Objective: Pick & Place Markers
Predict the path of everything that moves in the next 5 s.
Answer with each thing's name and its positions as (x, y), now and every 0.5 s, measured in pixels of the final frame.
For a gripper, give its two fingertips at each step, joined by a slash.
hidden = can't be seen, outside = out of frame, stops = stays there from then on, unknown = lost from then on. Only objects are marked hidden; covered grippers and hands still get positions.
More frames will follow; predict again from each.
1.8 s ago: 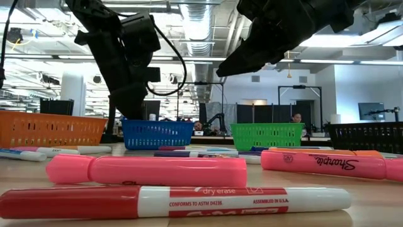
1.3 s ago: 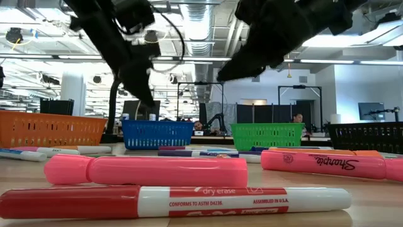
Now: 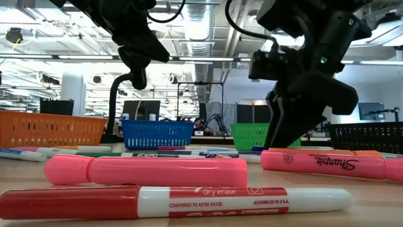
blue and white marker: (292, 150) (277, 138) (224, 107) (178, 90) hidden hidden hidden hidden hidden hidden hidden
orange highlighter: (326, 155) (326, 155) (326, 155) (326, 155) (326, 155) (326, 155) (326, 155) (326, 155) (313, 143) (252, 96) (212, 106)
robot's left gripper: (168, 60)/(168, 57) (168, 60)/(168, 57) (163, 36)/(164, 32) (156, 15)/(156, 10) (159, 23)/(158, 18) (159, 26)/(159, 22) (155, 41)/(155, 36) (156, 47)/(156, 42) (157, 50)/(158, 44) (157, 48)/(157, 42) (180, 81)/(180, 78)
robot's right gripper: (270, 153)/(266, 148) (266, 166)/(264, 164) (193, 88)/(194, 87) (147, 87)/(149, 86) (144, 118)/(145, 115) (198, 77)/(196, 74) (293, 78)/(285, 79) (319, 132)/(309, 131) (322, 176)/(315, 173) (231, 87)/(230, 86) (208, 117)/(208, 116)

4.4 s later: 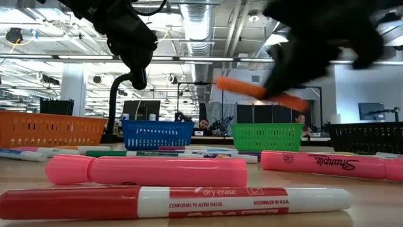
orange highlighter: (262, 93) (215, 106) (203, 105) (200, 104) (159, 86) (65, 92) (50, 112) hidden hidden hidden hidden
robot's left gripper: (156, 47)/(156, 41) (173, 76)/(173, 73) (184, 107)/(184, 107) (186, 103)/(186, 103) (148, 85)/(148, 83) (54, 85)/(55, 84) (48, 111)/(48, 112) (49, 121)/(51, 125) (101, 70)/(102, 67) (128, 42)/(127, 38) (133, 43)/(133, 40)
robot's right gripper: (253, 97)/(251, 96) (209, 111)/(209, 110) (197, 109)/(197, 108) (193, 107)/(194, 105) (207, 93)/(209, 88) (212, 94)/(213, 88) (213, 96)/(215, 91) (213, 97)/(214, 93) (229, 74)/(228, 82) (324, 111)/(312, 118) (366, 191)/(345, 180)

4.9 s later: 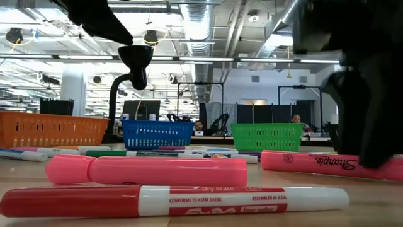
pink highlighter: (340, 165) (321, 156) (209, 102) (190, 104) (183, 103) (178, 101) (157, 96) (98, 91) (48, 108) hidden hidden
robot's left gripper: (133, 43)/(132, 40) (134, 42)/(134, 38) (154, 54)/(151, 50) (168, 103)/(167, 105) (171, 101)/(170, 102) (171, 101)/(171, 101) (154, 100)/(154, 100) (83, 79)/(83, 78) (43, 117)/(45, 118) (53, 117)/(55, 118) (101, 76)/(103, 72)
robot's right gripper: (362, 174)/(342, 167) (327, 165)/(322, 163) (216, 112)/(216, 111) (192, 113)/(192, 112) (185, 108)/(185, 107) (184, 108)/(185, 107) (186, 109)/(186, 106) (189, 113)/(190, 109) stops

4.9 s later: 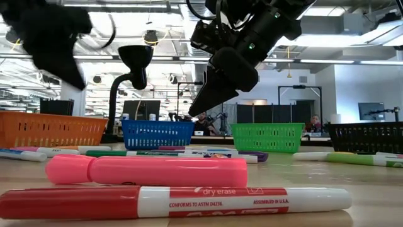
pink highlighter: (147, 171) (147, 171) (147, 171) (147, 171) (150, 170) (153, 170) (147, 124) (100, 71) (85, 94) (77, 103) (70, 104)
robot's left gripper: (84, 89)/(86, 86) (122, 69)/(121, 63) (141, 81)/(135, 70) (117, 111)/(100, 101) (130, 148)/(111, 145) (122, 177)/(103, 179) (122, 117)/(111, 112) (89, 64)/(85, 60) (72, 97)/(71, 95) (67, 104)/(66, 103) (56, 107)/(56, 106)
robot's right gripper: (190, 114)/(191, 111) (190, 112)/(190, 110) (189, 108)/(187, 106) (188, 108)/(187, 107) (187, 108)/(186, 106) (188, 108)/(186, 106) (188, 108)/(186, 106) (187, 107)/(186, 106) (190, 96)/(190, 98) (190, 83)/(187, 87) (190, 83)/(188, 87)

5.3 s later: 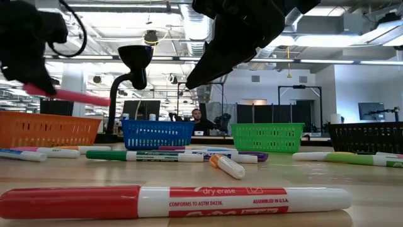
pink highlighter: (67, 95) (44, 104) hidden hidden hidden hidden hidden hidden hidden hidden hidden
dark green Expo marker: (145, 156) (145, 156) (145, 156) (145, 156) (145, 156) (145, 156) (145, 156) (146, 155) (152, 134) (157, 119) (162, 115)
robot's left gripper: (55, 96)/(55, 94) (31, 105)/(32, 103) (30, 126)/(31, 125) (70, 76)/(69, 70) (115, 54)/(111, 46) (140, 108)/(137, 102) (132, 151)/(127, 150) (127, 165)/(123, 166) (140, 133)/(138, 133) (145, 121)/(144, 120) (154, 115)/(154, 115)
robot's right gripper: (190, 83)/(188, 87) (190, 83)/(188, 87) (190, 83)/(188, 87) (186, 85)/(186, 89) (199, 90)/(197, 93) (241, 82)/(233, 88) (230, 81)/(226, 89) (213, 68)/(212, 79) (195, 100)/(193, 102) (184, 113)/(185, 113) (184, 114)/(184, 114)

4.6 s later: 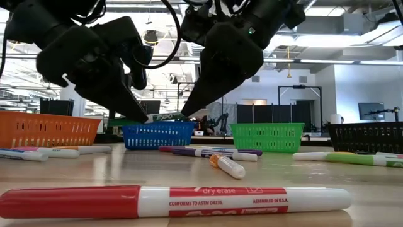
dark green Expo marker: (158, 117) (163, 115) (174, 123) (190, 140) (199, 149) (195, 150) (189, 151) (217, 116) (256, 107) hidden hidden
purple Expo marker: (214, 154) (214, 154) (213, 155) (210, 155) (208, 155) (208, 155) (205, 156) (200, 157) stops
robot's left gripper: (146, 120)/(145, 120) (156, 116)/(155, 115) (163, 107)/(164, 107) (167, 64)/(167, 59) (165, 70)/(165, 66) stops
robot's right gripper: (184, 114)/(185, 113) (184, 114)/(184, 114) (212, 125)/(213, 124) (208, 116)/(209, 116) (204, 146)/(205, 143) (195, 153)/(196, 150) (193, 166)/(193, 165) (204, 116)/(204, 116) (267, 104)/(267, 104) (264, 129)/(265, 129) (263, 134)/(265, 132)

